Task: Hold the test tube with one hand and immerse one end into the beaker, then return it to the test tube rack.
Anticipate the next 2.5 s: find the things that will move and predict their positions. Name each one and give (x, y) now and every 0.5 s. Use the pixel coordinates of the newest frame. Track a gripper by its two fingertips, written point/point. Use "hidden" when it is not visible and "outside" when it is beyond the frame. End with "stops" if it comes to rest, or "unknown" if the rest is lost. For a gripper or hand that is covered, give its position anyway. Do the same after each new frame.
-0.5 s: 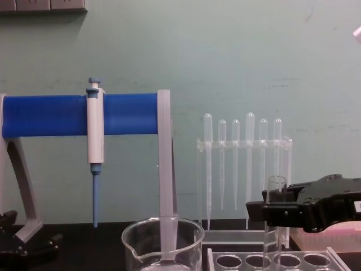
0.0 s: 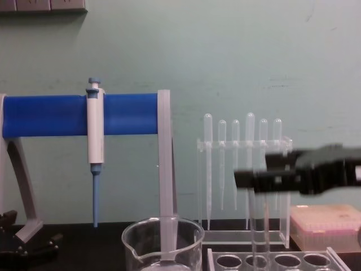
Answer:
robot's right gripper: (241, 181)/(269, 162) (263, 113)/(307, 104) (292, 146)/(343, 135) (290, 191)/(338, 176) (287, 198)/(334, 181) (288, 196)/(335, 180)

